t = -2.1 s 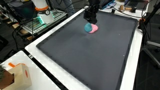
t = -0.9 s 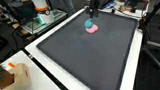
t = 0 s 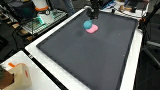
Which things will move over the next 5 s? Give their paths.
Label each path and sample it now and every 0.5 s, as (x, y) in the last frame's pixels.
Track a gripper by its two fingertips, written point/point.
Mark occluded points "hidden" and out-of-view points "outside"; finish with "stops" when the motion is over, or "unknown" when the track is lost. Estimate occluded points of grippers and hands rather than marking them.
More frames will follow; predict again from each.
teal spoon with black handle: (88, 24) (88, 25) (87, 25) (87, 27) (87, 28) (86, 30) (87, 31) (89, 31) (90, 28) (90, 22) (92, 16)
gripper: (92, 15)/(93, 19) (92, 16)/(93, 20) (92, 17)/(93, 21) (92, 19)/(93, 23) (92, 20)/(93, 24) (91, 22)/(92, 25) (91, 23)/(92, 27) (93, 23)/(95, 25) (93, 20)/(95, 20) (92, 15)/(95, 14) (93, 8)/(95, 7)

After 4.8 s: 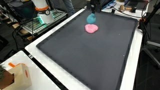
teal spoon with black handle: (92, 18) (92, 12) (92, 10) (92, 10) (92, 8) (88, 9) (86, 13) (87, 18) (87, 22) (87, 23) (87, 24)
gripper: (93, 11)/(95, 10) (92, 5)/(95, 3) (92, 2)/outside (92, 2)/(94, 0) (93, 2)/outside (87, 8)/(87, 2) (84, 14)/(84, 8) (84, 19)/(84, 14) (85, 24)/(86, 19) (85, 25)/(86, 20) (85, 26)/(86, 21)

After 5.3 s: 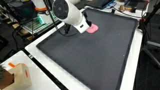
teal spoon with black handle: (87, 24) (87, 25) (87, 25) (87, 25) (87, 24) (88, 21) (88, 18) (88, 14) (89, 11) (90, 8) (90, 7)
gripper: (85, 27)/(86, 21) (85, 28)/(86, 22) (85, 28)/(86, 23) (85, 28)/(86, 22) (86, 26)/(87, 21) (86, 23)/(88, 18) (87, 17)/(88, 12) (88, 9)/(90, 5) (89, 4)/(91, 1) outside outside

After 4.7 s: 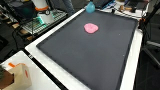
teal spoon with black handle: (90, 7) (90, 7) (90, 12) (89, 18) (87, 24) (85, 26) (84, 27) (84, 29) (86, 30) (87, 31) (87, 30)
gripper: outside outside (90, 4)/(91, 2) (87, 16)/(89, 10) (84, 23)/(86, 17) (81, 27)/(83, 21) (81, 28)/(83, 23) (81, 30)/(83, 24) (83, 32)/(85, 26) (84, 32)/(87, 26) (85, 31)/(87, 25)

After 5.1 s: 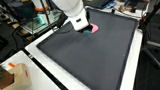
teal spoon with black handle: (87, 30) (88, 27) (87, 25) (85, 24) (83, 23) (83, 24) (83, 24) (83, 25) (81, 24) stops
gripper: (85, 30)/(87, 25) (86, 26)/(89, 21) (87, 21)/(90, 18) (86, 18)/(88, 17) (85, 17)/(88, 17) (86, 15)/(88, 15) (86, 16)/(89, 18) (86, 17)/(89, 20) (85, 16)/(88, 19) (84, 16)/(87, 20) (84, 16)/(87, 20)

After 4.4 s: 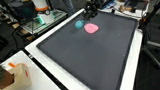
teal spoon with black handle: (80, 24) (81, 24) (81, 24) (82, 23) (85, 23) (88, 19) (90, 15) (90, 13) (90, 12) (94, 12) (94, 15)
gripper: (84, 16)/(87, 20) (83, 16)/(86, 20) (84, 16)/(87, 20) (86, 15)/(88, 19) (89, 14)/(91, 17) (90, 11)/(93, 12) (89, 7)/(93, 6) (89, 7)/(94, 5) (89, 7)/(93, 5) (92, 8)/(97, 5) (90, 13)/(95, 9)

